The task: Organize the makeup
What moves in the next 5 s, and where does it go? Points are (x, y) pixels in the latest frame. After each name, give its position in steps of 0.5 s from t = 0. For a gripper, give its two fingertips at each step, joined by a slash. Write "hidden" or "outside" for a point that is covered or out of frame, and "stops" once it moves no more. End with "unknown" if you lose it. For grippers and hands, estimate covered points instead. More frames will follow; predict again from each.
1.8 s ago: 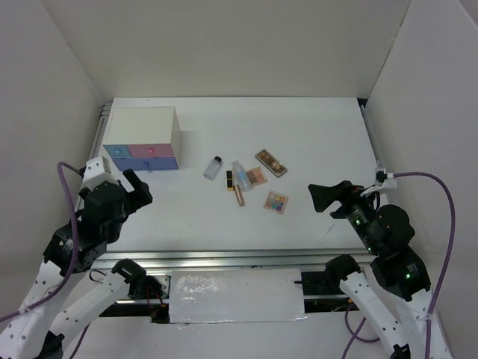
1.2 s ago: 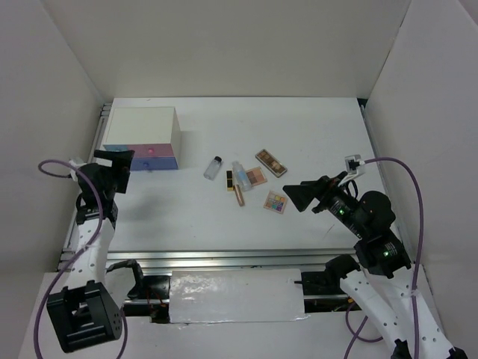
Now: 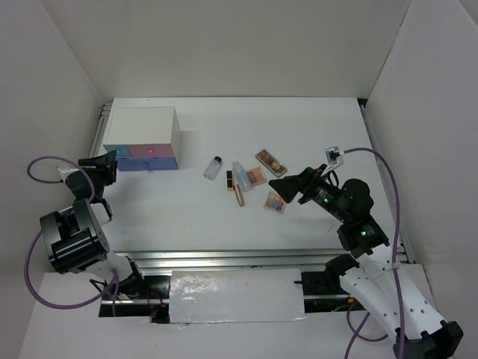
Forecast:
small light blue drawer: (117, 150) (117, 150) (117, 150) (117, 150) (117, 150) (118, 154) (119, 160) (119, 164) (120, 167) (121, 170) (122, 173)
robot's left gripper: (115, 162)/(113, 150) (115, 157)/(113, 147) (121, 156)/(120, 148) (118, 155)/(117, 147) (118, 153)/(117, 148) (117, 158)/(117, 153) (119, 169)/(119, 164) (120, 169)/(120, 164) (121, 175)/(121, 171) (124, 186)/(123, 181) (128, 199)/(128, 183)
robot's right gripper: (270, 179)/(283, 176) (268, 180)/(282, 177) (267, 180)/(280, 177) (265, 180)/(278, 176) (264, 182)/(277, 178) (264, 181)/(276, 177) (263, 183)/(276, 179) (262, 183)/(274, 180) stops

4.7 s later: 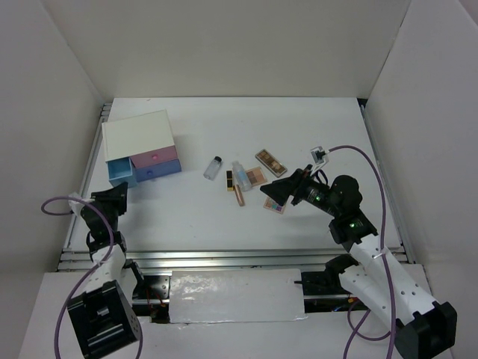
black and gold lipstick: (230, 180) (230, 180) (230, 180) (230, 180) (230, 180) (230, 180) (228, 181) (218, 170) (193, 140) hidden hidden
robot's left gripper: (125, 188)/(125, 183) (132, 207)/(133, 186) (149, 183)/(165, 169) (215, 169)/(240, 167) (215, 170)/(229, 169) (221, 173)/(233, 173) (224, 177)/(233, 176) (225, 173)/(232, 173) (151, 130)/(159, 126) (106, 153)/(114, 148) (105, 154)/(112, 149)
robot's right gripper: (261, 186)/(272, 181) (261, 186)/(272, 182) (263, 185)/(276, 182) (284, 171)/(301, 176) (282, 172)/(299, 177) (281, 173)/(298, 177) (280, 173)/(298, 177) (280, 173)/(298, 177) (280, 174)/(297, 178) stops

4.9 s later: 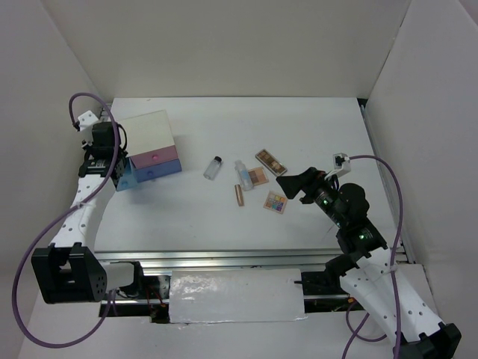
robot's left gripper: (105, 155)/(112, 150) (105, 157)/(113, 152) (107, 162)/(115, 157) (110, 164)/(117, 159) (113, 165)/(120, 160) (106, 173)/(127, 158) (153, 158)/(181, 149) (226, 183)/(250, 183) (229, 193)/(247, 192) (229, 201)/(236, 200) (170, 159)/(177, 155)
robot's right gripper: (278, 176)/(294, 178) (278, 176)/(294, 178) (278, 176)/(295, 178) (278, 176)/(295, 178) (278, 176)/(295, 178) (278, 176)/(295, 178) (281, 175)/(297, 177) (301, 169)/(317, 176) (298, 171)/(315, 178) stops

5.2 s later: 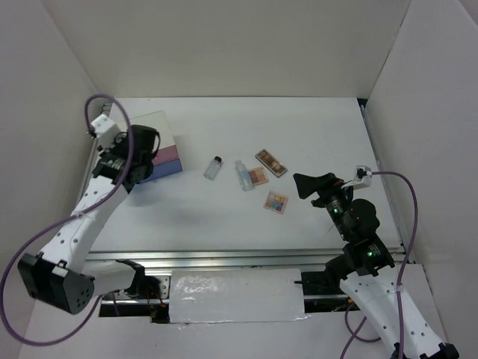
white drawer cabinet: (140, 147) (140, 147) (140, 147) (140, 147) (140, 147) (140, 147) (141, 145) (142, 141) (141, 138) stops
small light blue drawer: hidden (123, 176) (123, 176) hidden (123, 175) hidden hidden hidden hidden hidden (115, 151)
pink drawer: (155, 157) (155, 157) (155, 157) (155, 157) (155, 157) (155, 157) (155, 155) (153, 152) (150, 149) stops
robot's left gripper: (118, 159)/(124, 153) (107, 172)/(113, 166) (114, 169)/(121, 163) (109, 168)/(122, 156) (137, 199)/(137, 199) (122, 189)/(122, 189) (119, 174)/(120, 174) (115, 154)/(117, 153) (120, 171)/(134, 155) (156, 181)/(168, 165) (146, 160)/(153, 146)
robot's right gripper: (295, 172)/(312, 178) (293, 174)/(310, 179) (293, 174)/(309, 179) (291, 174)/(308, 179) (291, 174)/(308, 179) (291, 174)/(307, 178) (287, 174)/(304, 179) (285, 175)/(302, 179) stops

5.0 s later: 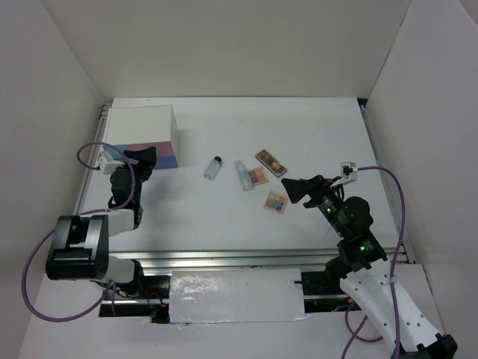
pink drawer: (149, 149) (149, 149) (149, 149) (149, 149) (149, 149) (149, 151) (148, 157) (147, 161) stops
robot's left gripper: (146, 160)/(153, 146) (142, 158)/(148, 146) (147, 160)/(153, 149) (146, 153)/(150, 146) (148, 153)/(152, 147) (148, 155)/(150, 150) (147, 167)/(150, 163) (146, 175)/(149, 171) (142, 187)/(152, 172) (182, 179)/(204, 169) (222, 179)/(248, 175)
robot's right gripper: (283, 178)/(299, 179) (282, 178)/(298, 179) (281, 178)/(297, 179) (280, 178)/(296, 180) (280, 179)/(296, 180) (280, 179)/(296, 180) (280, 179)/(296, 180) (280, 179)/(296, 180) (280, 179)/(296, 180) (280, 178)/(297, 181) (298, 171)/(313, 177)

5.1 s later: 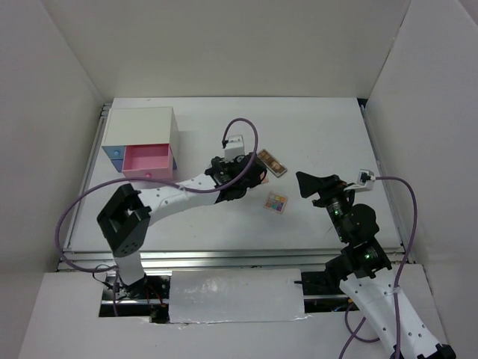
clear bottle with blue label: hidden (243, 176) (237, 178) hidden hidden (152, 159) hidden hidden hidden hidden hidden
robot's left gripper: (226, 176)/(251, 172) (224, 176)/(247, 171) (227, 180)/(239, 177) (198, 144)/(211, 138) (138, 150)/(146, 137) (141, 159)/(154, 140) (174, 132)/(200, 122) (210, 152)/(232, 155) (207, 172)/(221, 173) (193, 141)/(204, 138) (143, 150)/(148, 139)
robot's right gripper: (298, 170)/(313, 177) (296, 172)/(311, 178) (294, 172)/(310, 179) (294, 173)/(309, 179) (293, 173)/(308, 179) (292, 173)/(308, 180) stops

